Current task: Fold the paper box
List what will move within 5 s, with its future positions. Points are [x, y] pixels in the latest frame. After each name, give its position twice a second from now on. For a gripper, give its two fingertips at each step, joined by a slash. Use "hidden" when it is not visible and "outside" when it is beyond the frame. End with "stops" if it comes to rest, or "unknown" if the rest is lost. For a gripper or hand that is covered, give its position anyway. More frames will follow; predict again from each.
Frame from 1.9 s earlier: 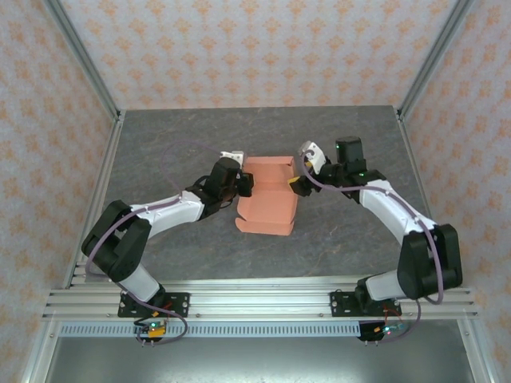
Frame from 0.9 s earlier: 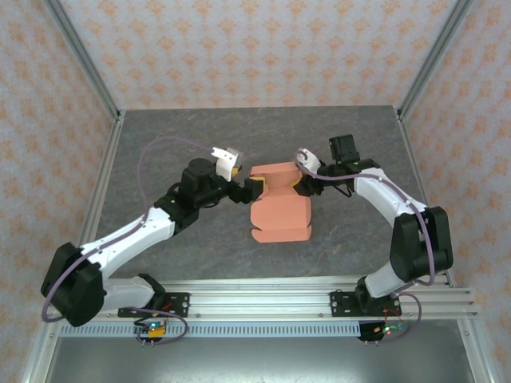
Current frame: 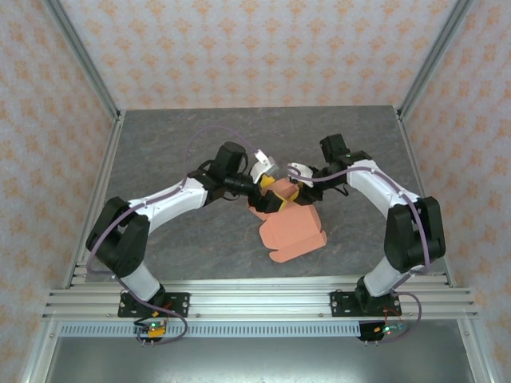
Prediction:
salmon pink paper box: [287, 219] [297, 224] [289, 226] [291, 216] [290, 206] [293, 205] [291, 204] [291, 204] [293, 204] [295, 200] [302, 194]
robot's left gripper: [277, 185]/[286, 202] [281, 192]/[287, 201] [281, 190]/[287, 196] [273, 185]/[281, 187] [264, 187]/[272, 185] [265, 180]/[273, 179] [266, 180]/[274, 179] [264, 181]/[273, 180] [265, 180]/[273, 180] [265, 179]/[273, 178] [265, 177]/[279, 176]
robot's right gripper: [291, 199]/[291, 189] [289, 201]/[289, 190] [286, 200]/[291, 176] [305, 155]/[332, 149] [310, 170]/[317, 196] [293, 161]/[293, 182] [284, 163]/[283, 176] [281, 164]/[280, 179] [280, 158]/[280, 175] [279, 168]/[278, 183] [281, 172]/[281, 174]

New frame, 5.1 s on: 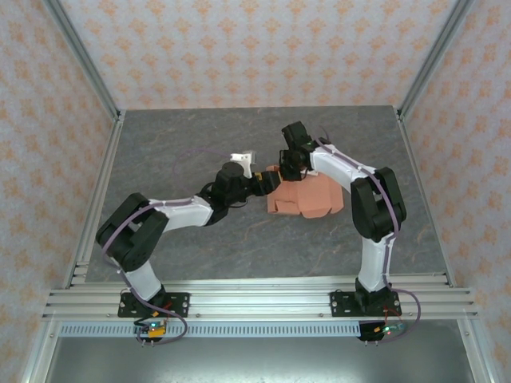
salmon pink paper box: [304, 191] [304, 176] [294, 166] [294, 168] [293, 172] [294, 177] [295, 177] [297, 176] [293, 176] [285, 170] [281, 170]
robot's left gripper: [265, 175]/[279, 174] [227, 177]/[242, 172] [217, 188]/[232, 182] [216, 190]/[232, 184] [216, 191]/[231, 186] [216, 192]/[231, 187] [216, 194]/[231, 189] [216, 193]/[232, 188] [216, 193]/[232, 188] [220, 194]/[234, 189] [222, 193]/[236, 189]
robot's right gripper: [282, 170]/[282, 172] [281, 170]/[282, 171] [269, 179]/[278, 181] [269, 186]/[277, 187] [271, 185]/[280, 186] [271, 189]/[276, 190] [269, 189]/[276, 190] [270, 188]/[278, 189] [271, 196]/[271, 196] [262, 192]/[263, 192] [256, 193]/[264, 193]

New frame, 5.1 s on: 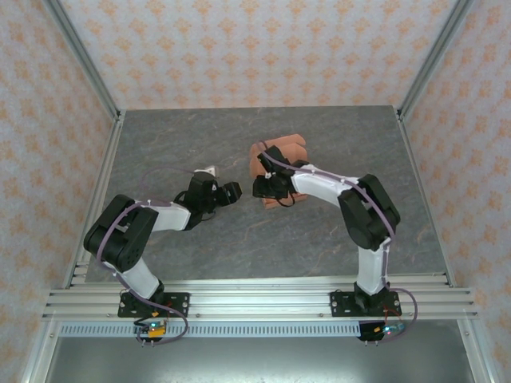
robot's left gripper: [224, 193]/[238, 188] [248, 191]/[262, 190] [253, 192]/[266, 192] [254, 190]/[265, 191] [255, 191]/[264, 191] [255, 191]/[264, 191] [252, 192]/[261, 192] [249, 191]/[261, 191] [247, 186]/[260, 187] [248, 191]/[257, 191] [237, 181]/[249, 181]
robot's right gripper: [257, 192]/[267, 193] [287, 186]/[299, 185] [301, 175]/[311, 174] [300, 181]/[307, 181] [302, 188]/[306, 187] [305, 187]/[308, 187] [300, 179]/[311, 178] [297, 183]/[313, 182] [300, 188]/[314, 190] [302, 200]/[309, 200] [300, 197]/[312, 198]

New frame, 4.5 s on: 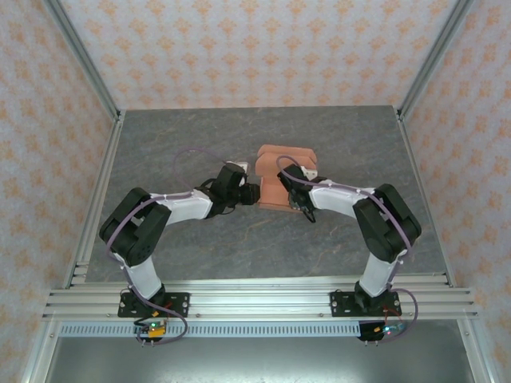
salmon pink paper box: [285, 177] [285, 178] [285, 178] [284, 179] [282, 180] [282, 184] [282, 188] [282, 190] [282, 192] stops
robot's left gripper: [248, 191]/[257, 191] [236, 180]/[249, 180] [242, 168]/[257, 169] [255, 165]/[265, 167] [262, 170]/[266, 171] [257, 184]/[265, 185] [236, 171]/[258, 165] [251, 167]/[265, 151] [264, 177]/[272, 166] [262, 184]/[269, 175] [262, 186]/[271, 174]
robot's right gripper: [302, 200]/[309, 200] [300, 197]/[313, 198] [317, 171]/[332, 177] [306, 171]/[316, 173] [298, 180]/[303, 181] [299, 190]/[309, 191] [327, 178]/[341, 191] [313, 158]/[319, 179] [306, 163]/[309, 180] [304, 167]/[307, 185] [301, 166]/[305, 187]

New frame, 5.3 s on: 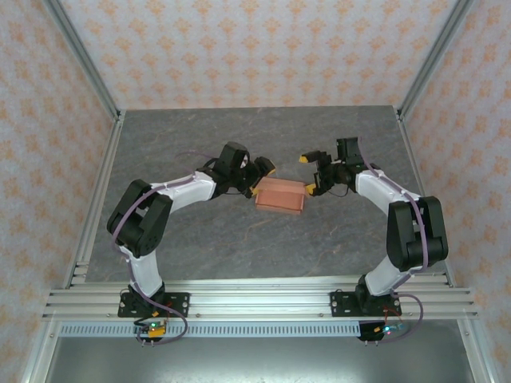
robot's left gripper: [261, 187]/[274, 171] [255, 183]/[268, 167] [257, 184]/[269, 170] [258, 185]/[270, 171] [258, 184]/[269, 171] [258, 187]/[269, 174] [255, 191]/[268, 180] [246, 182]/[262, 177] [242, 200]/[255, 199] [243, 197]/[258, 197] [250, 195]/[259, 193]
robot's right gripper: [300, 162]/[305, 185] [300, 164]/[306, 186] [299, 175]/[306, 196] [294, 171]/[303, 192] [300, 173]/[313, 188] [290, 174]/[299, 185] [293, 181]/[305, 194] [298, 184]/[313, 195] [298, 196]/[312, 206] [302, 182]/[317, 191] [296, 192]/[308, 205]

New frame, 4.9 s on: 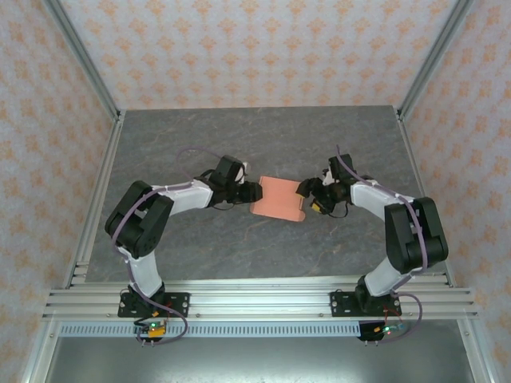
salmon pink paper box: [279, 199] [277, 198] [275, 196] [272, 192] [269, 182] [271, 189] [274, 188] [275, 187] [273, 188] [269, 189] [265, 194]
robot's left gripper: [251, 196]/[260, 194] [254, 193]/[259, 191] [253, 192]/[257, 189] [249, 190]/[255, 187] [233, 167]/[246, 166] [248, 179]/[259, 197] [254, 176]/[262, 194] [259, 186]/[265, 206] [254, 186]/[259, 198] [252, 179]/[257, 192] [244, 195]/[247, 208]
robot's right gripper: [298, 194]/[310, 205] [291, 189]/[301, 204] [291, 188]/[300, 204] [286, 186]/[291, 199] [285, 179]/[288, 190] [284, 184]/[288, 194] [286, 182]/[290, 192] [285, 183]/[289, 193] [282, 182]/[287, 195] [287, 161]/[295, 185] [307, 171]/[322, 179]

